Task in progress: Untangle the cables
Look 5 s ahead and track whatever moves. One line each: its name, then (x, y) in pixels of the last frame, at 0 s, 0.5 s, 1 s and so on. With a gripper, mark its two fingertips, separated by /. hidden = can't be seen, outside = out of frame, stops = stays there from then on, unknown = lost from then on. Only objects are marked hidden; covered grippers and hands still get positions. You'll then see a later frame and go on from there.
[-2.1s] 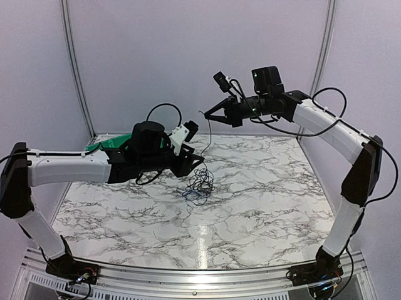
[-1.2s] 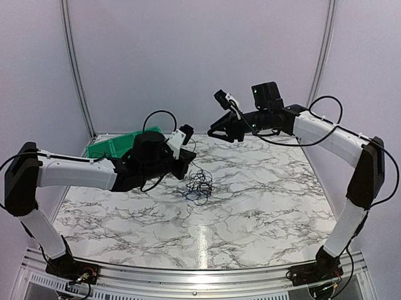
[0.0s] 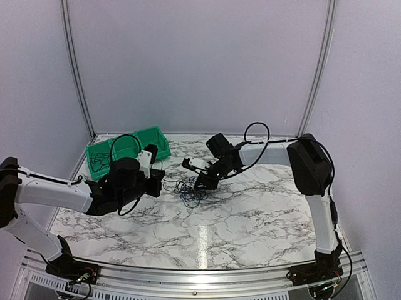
thin black cable: (179, 184) (171, 162) (157, 135) (142, 111) (136, 100) (134, 93) (138, 85) (59, 119) (95, 145) (121, 179) (133, 207)
thin black cable: (192, 191) (188, 190) (188, 187) (192, 184) (196, 182) (201, 180) (216, 171) (236, 169) (241, 169) stops
thin blue cable: (193, 195) (188, 196) (187, 194) (190, 192) (194, 190) (200, 187) (215, 179) (237, 174) (242, 173) stops
robot's left gripper: (164, 173)/(164, 173) (146, 104)/(147, 104) (129, 88)/(129, 88) (95, 44)/(96, 44) outside outside outside (16, 2)/(17, 2) (90, 48)/(91, 48) (130, 58)/(130, 58) (133, 160)/(133, 160)
robot's right gripper: (195, 189)/(197, 185) (196, 190)/(196, 190) (196, 191)/(198, 187) (206, 184)/(209, 179) (207, 183)/(210, 178) (212, 179)/(216, 174) (229, 168)/(233, 164) (253, 170)/(260, 166) (241, 163)/(247, 155) (229, 163)/(233, 153) (204, 195)/(204, 185)

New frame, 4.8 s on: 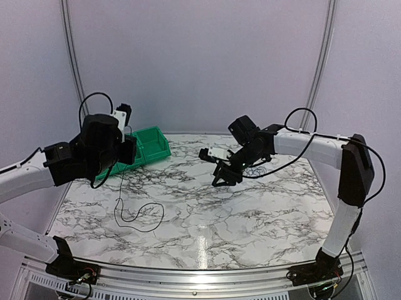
thin black cable: (132, 204) (137, 211) (150, 214) (150, 214) (150, 214) (150, 214) (148, 197) (140, 156) (122, 115) (126, 97) (113, 110)
robot's left gripper: (132, 140)/(133, 140) (142, 179)/(143, 179) (146, 213)/(156, 217) (134, 222)/(149, 226) (143, 223)/(152, 235) (142, 230)/(144, 233) (144, 178)/(144, 178) (125, 98)/(125, 99) (128, 64)/(129, 64) (117, 38)/(117, 38) (122, 58)/(122, 58)
robot's right gripper: (213, 185)/(215, 176) (193, 212)/(192, 201) (208, 209)/(208, 199) (215, 208)/(215, 198) (216, 205)/(216, 194) (216, 205)/(216, 194) (219, 205)/(219, 196) (219, 208)/(219, 199) (219, 209)/(220, 200) (220, 212)/(220, 203) (220, 214)/(221, 205)

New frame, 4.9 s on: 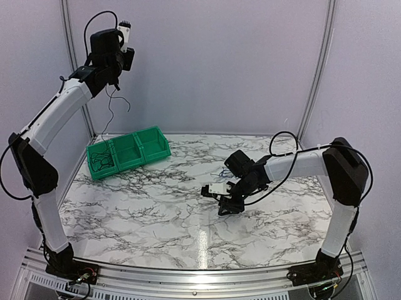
thin black cable: (112, 109) (122, 114) (125, 98) (123, 119) (124, 139) (124, 147) (125, 149) (125, 148) (126, 151) stops
robot's left gripper: (120, 51)/(120, 51) (128, 66)/(128, 66) (120, 43)/(120, 43) (123, 58)/(124, 58) (126, 101)/(126, 101) (127, 116)/(127, 116) (132, 126)/(132, 126) (129, 120)/(129, 120) (126, 126)/(126, 126) (129, 129)/(129, 129) (131, 144)/(131, 144)

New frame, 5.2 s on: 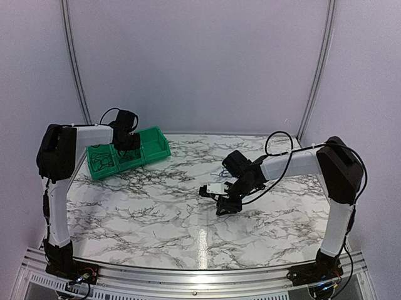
thin black cable: (127, 154) (125, 155) (123, 156) (123, 157) (123, 157) (124, 156) (125, 152) (127, 150) (127, 150) (126, 147) (126, 146)
robot's left gripper: (132, 145)/(132, 145) (126, 151)/(134, 150) (115, 142)/(126, 141) (101, 163)/(111, 161) (102, 164)/(109, 162) (106, 159)/(106, 159) (111, 140)/(111, 139) (121, 146)/(121, 146) (117, 144)/(124, 142) (108, 138)/(113, 136) (120, 132)/(120, 132)

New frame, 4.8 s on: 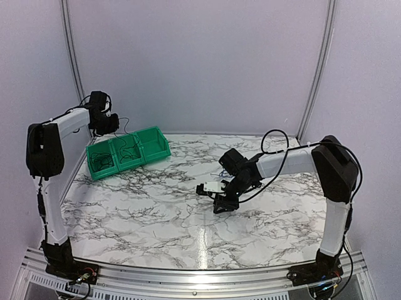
thin black cable: (126, 145) (127, 149) (128, 152) (126, 153) (127, 152) (131, 152) (131, 152) (129, 153) (126, 154) stops
robot's left gripper: (116, 129)/(116, 129) (115, 141)/(116, 141) (124, 146)/(124, 146) (120, 147)/(126, 147) (110, 136)/(119, 135) (134, 144)/(142, 143) (141, 143)/(148, 144) (145, 144)/(145, 144) (123, 134)/(123, 134) (127, 149)/(127, 149) (113, 142)/(132, 141)

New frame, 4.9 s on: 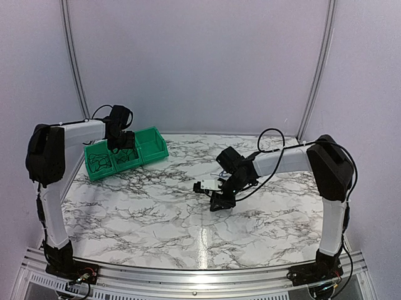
thin black cable: (241, 169) (241, 169) (241, 169) (241, 169) (241, 169) (241, 169) (241, 169) (241, 169) (240, 168) (235, 160) (218, 151)
thin blue cable: (242, 173) (242, 173) (242, 173) (242, 173) (242, 173) (242, 173) (242, 173) (242, 173) (242, 173) (237, 172) (219, 178)
robot's left gripper: (116, 145)/(131, 144) (108, 128)/(130, 128) (129, 141)/(149, 145) (115, 135)/(139, 140) (124, 133)/(136, 133) (144, 136)/(154, 138) (149, 141)/(158, 142) (149, 140)/(158, 141) (149, 139)/(157, 140) (161, 148)/(170, 151) (189, 153)/(201, 159)
robot's right gripper: (213, 211)/(213, 204) (231, 186)/(233, 178) (253, 161)/(269, 147) (246, 151)/(260, 136) (253, 137)/(266, 124) (242, 165)/(244, 159) (236, 166)/(237, 161) (239, 164)/(241, 158) (239, 161)/(240, 159) (236, 136)/(236, 136) (222, 126)/(222, 126)

